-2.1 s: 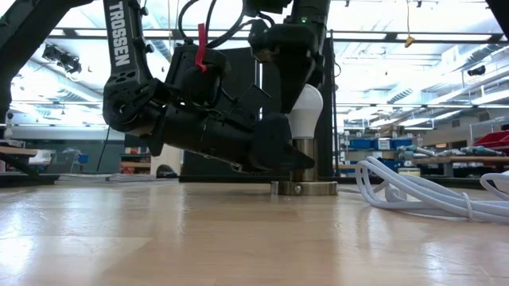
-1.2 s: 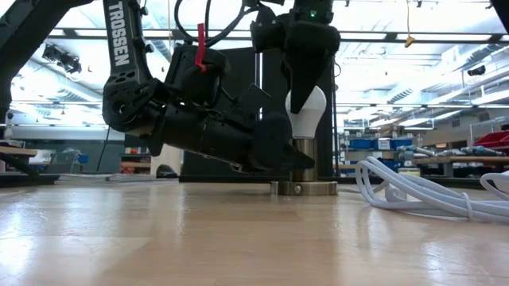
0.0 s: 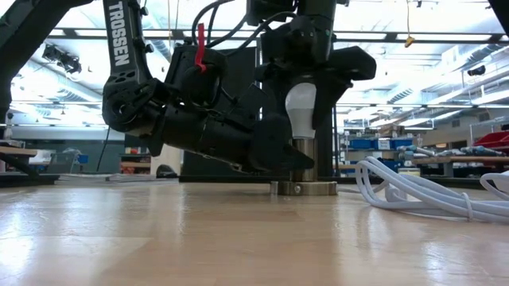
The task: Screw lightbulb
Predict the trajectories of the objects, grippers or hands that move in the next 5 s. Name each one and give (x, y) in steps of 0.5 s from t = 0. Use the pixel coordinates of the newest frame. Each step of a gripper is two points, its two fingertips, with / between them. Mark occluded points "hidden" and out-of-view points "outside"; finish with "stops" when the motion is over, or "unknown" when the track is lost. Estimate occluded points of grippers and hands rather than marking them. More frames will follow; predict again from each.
robot's right gripper: (316, 128)/(284, 126) (317, 128)/(284, 127) (313, 128)/(285, 127) (307, 129)/(293, 131) (292, 134)/(303, 138) (288, 134)/(314, 139) (291, 136)/(309, 138) (300, 134)/(299, 138) (311, 127)/(296, 130) (322, 126)/(286, 126) (319, 125)/(277, 123)

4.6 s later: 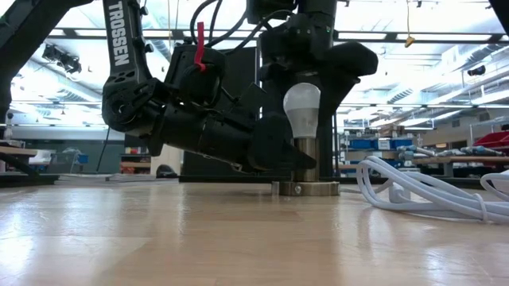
robot's right gripper: (322, 126)/(284, 125) (321, 128)/(279, 126) (313, 132)/(278, 131) (312, 131)/(285, 132) (304, 129)/(290, 130) (291, 136)/(305, 141) (282, 139)/(312, 145) (280, 128)/(311, 137) (291, 122)/(310, 135) (316, 126)/(289, 130) (325, 127)/(277, 125)

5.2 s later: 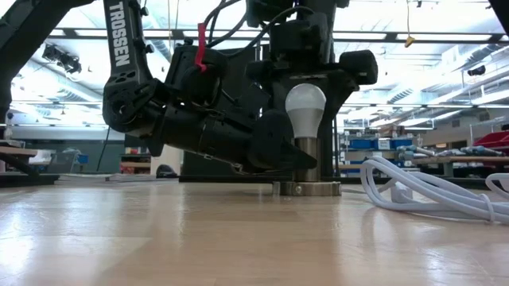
robot's right gripper: (324, 130)/(275, 127) (315, 134)/(281, 133) (313, 136)/(285, 136) (296, 131)/(289, 137) (279, 131)/(304, 140) (276, 132)/(311, 141) (282, 121)/(313, 132) (303, 121)/(308, 134) (327, 127)/(287, 127) (324, 127)/(275, 124) (322, 138)/(287, 136)

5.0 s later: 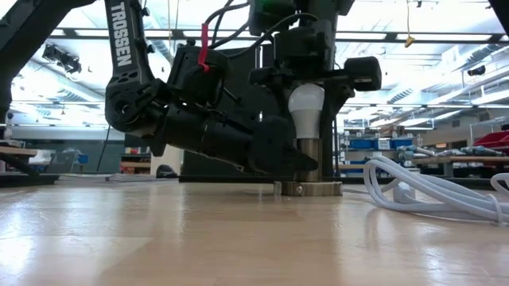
robot's right gripper: (322, 138)/(287, 136) (314, 137)/(289, 138) (284, 133)/(298, 141) (276, 133)/(307, 143) (292, 130)/(317, 145) (297, 127)/(318, 143) (295, 111)/(308, 126) (323, 117)/(285, 118) (321, 134)/(272, 128) (320, 139)/(282, 136) (312, 138)/(285, 137)

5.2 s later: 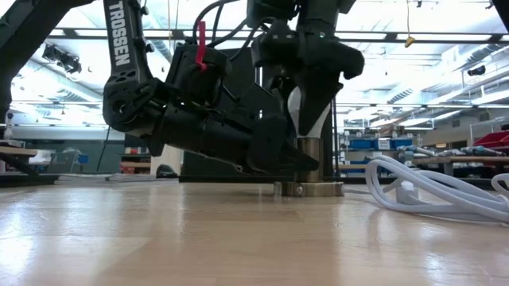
robot's left gripper: (305, 172)/(315, 172) (306, 173)/(316, 172) (306, 173)/(315, 172) (305, 174)/(315, 174) (303, 175)/(313, 175) (303, 176)/(313, 176) (304, 175)/(313, 176) (304, 177)/(313, 179) (299, 183)/(309, 185) (294, 186)/(305, 189) (303, 189)/(311, 192)
robot's right gripper: (305, 136)/(289, 138) (284, 133)/(303, 142) (277, 123)/(306, 134) (281, 118)/(298, 127) (266, 87)/(279, 100) (303, 36)/(315, 46) (342, 82)/(352, 92) (329, 126)/(333, 133) (308, 137)/(307, 139) (341, 115)/(329, 128) (309, 115)/(306, 124)

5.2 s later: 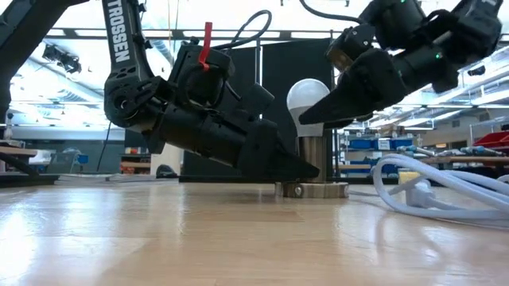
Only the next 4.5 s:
robot's right gripper: (299, 120)/(293, 127) (304, 129)/(297, 137) (346, 92)/(332, 116) (356, 101)/(340, 102) (337, 115)/(306, 109) (332, 116)/(292, 115) (331, 110)/(283, 109) (330, 128)/(281, 126) (323, 128)/(289, 127) (316, 127)/(302, 132)

